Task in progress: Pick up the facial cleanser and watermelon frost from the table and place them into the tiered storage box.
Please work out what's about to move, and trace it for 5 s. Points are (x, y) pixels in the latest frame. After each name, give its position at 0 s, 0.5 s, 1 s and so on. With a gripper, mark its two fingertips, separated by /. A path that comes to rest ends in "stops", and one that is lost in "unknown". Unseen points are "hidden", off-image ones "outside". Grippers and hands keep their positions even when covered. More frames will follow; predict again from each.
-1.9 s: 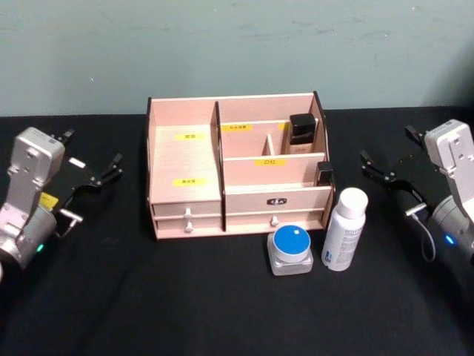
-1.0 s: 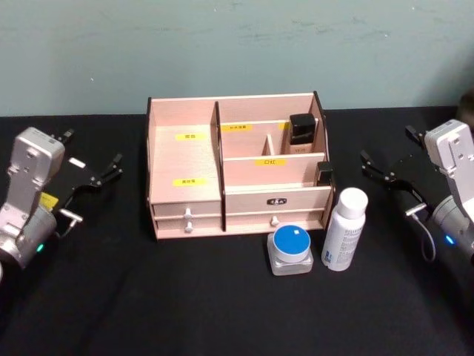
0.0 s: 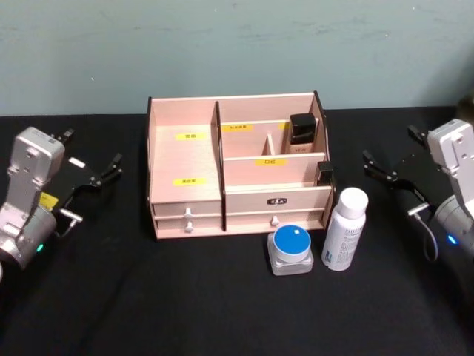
robot's right gripper: (369, 154)/(412, 130) (380, 153)/(425, 126) (398, 168)/(445, 135) (378, 209)/(419, 174) (359, 231)/(397, 194) (354, 237)/(390, 202) (345, 246)/(380, 212) (337, 244)/(371, 211) (332, 238)/(366, 207) (328, 234)/(362, 202) (327, 234)/(360, 203)

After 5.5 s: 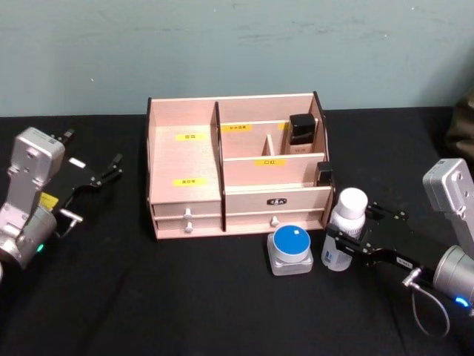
white bottle: (344, 230) (344, 230) (344, 224) (338, 197) (305, 170) (276, 136) (264, 117) (260, 110) (254, 108) (252, 112) (250, 124)
robot's right gripper: (332, 228)/(355, 207) (333, 227)/(353, 208) (333, 222)/(353, 203) (327, 197)/(349, 174) (291, 169)/(313, 145) (263, 135)/(285, 112) (252, 114)/(274, 95) (247, 107)/(269, 88) (241, 105)/(262, 86) (239, 109)/(260, 91) (238, 121)/(259, 104)

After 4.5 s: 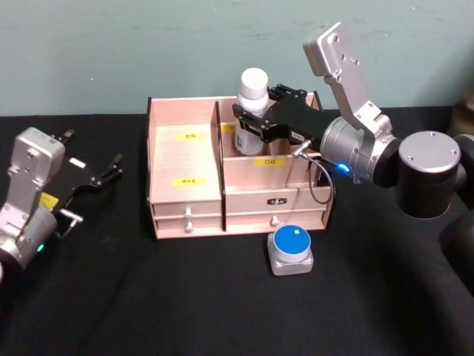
white bottle: (252, 112) (250, 124) (253, 136) (253, 136) (248, 135) stops
robot's right gripper: (239, 109)/(260, 91) (238, 121)/(259, 104) (241, 133)/(261, 116) (241, 133)/(261, 117) (235, 138)/(267, 111) (243, 117)/(279, 87) (274, 137)/(313, 101) (304, 211)/(345, 174) (307, 253)/(344, 220) (295, 256)/(331, 226) (287, 261)/(322, 230)

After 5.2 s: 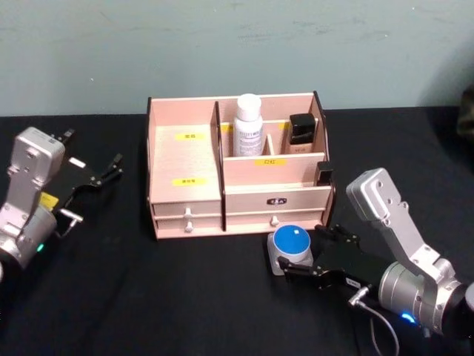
clear jar with blue lid: (290, 251) (289, 251) (288, 251) (287, 251) (287, 251) (287, 252) (286, 252) (285, 252) (282, 249) (261, 232) (217, 198)
robot's right gripper: (284, 262)/(319, 231) (279, 265)/(313, 233) (275, 265)/(310, 233) (276, 263)/(311, 231) (273, 260)/(308, 228) (271, 260)/(305, 228) (274, 257)/(302, 231) (275, 255)/(300, 232) (275, 253)/(300, 229) (251, 235)/(276, 207) (202, 201)/(229, 173)

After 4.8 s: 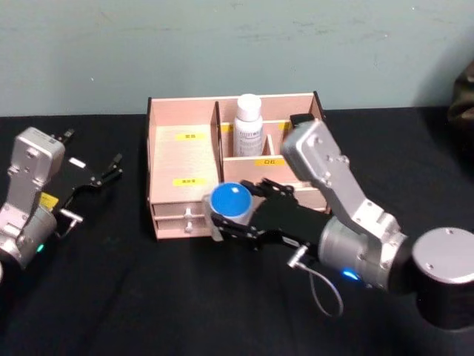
clear jar with blue lid: (229, 212) (200, 178) (197, 172) (194, 166) stops
robot's right gripper: (218, 216)/(244, 187) (187, 181)/(215, 154) (181, 167)/(209, 144) (178, 163)/(205, 140) (179, 163)/(206, 141) (181, 165)/(208, 143) (176, 170)/(213, 140) (183, 138)/(224, 106) (251, 84)/(305, 54) (346, 91)/(403, 72) (352, 134)/(404, 118)

